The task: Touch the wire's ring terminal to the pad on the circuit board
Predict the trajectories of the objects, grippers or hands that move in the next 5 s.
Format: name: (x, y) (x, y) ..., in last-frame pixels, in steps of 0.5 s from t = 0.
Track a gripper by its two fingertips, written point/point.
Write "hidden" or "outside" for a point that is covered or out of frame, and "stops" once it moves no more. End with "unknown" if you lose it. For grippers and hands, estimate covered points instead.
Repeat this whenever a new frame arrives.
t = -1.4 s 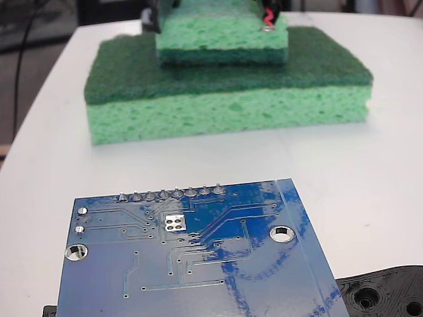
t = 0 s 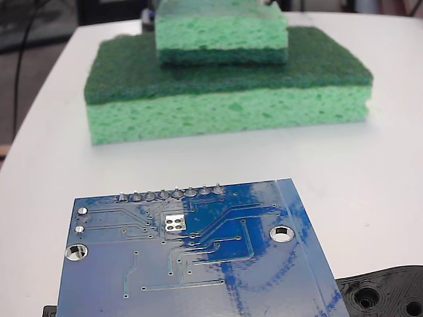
red wire with ring terminal: (267, 1) (239, 13) (211, 24) (183, 35) (185, 101) (184, 140) (181, 161) (174, 142) (204, 61) hidden hidden
robot gripper: (151, 13)/(268, 0) (105, 35)/(241, 8) (59, 57)/(214, 16) (13, 79)/(188, 24) (23, 127)/(189, 72) (28, 157)/(188, 102) (30, 173)/(185, 119) (22, 161)/(180, 105) (43, 93)/(205, 44) (95, 31)/(245, 8) outside

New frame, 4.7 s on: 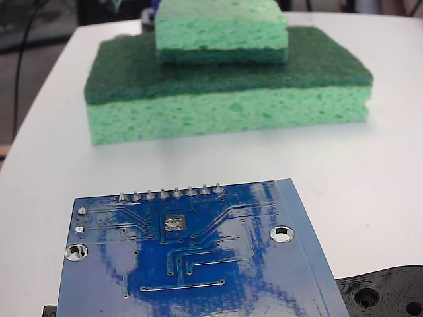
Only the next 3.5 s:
robot gripper: (116, 11)/(260, 0) outside outside outside outside (168, 31)/(279, 18) stops

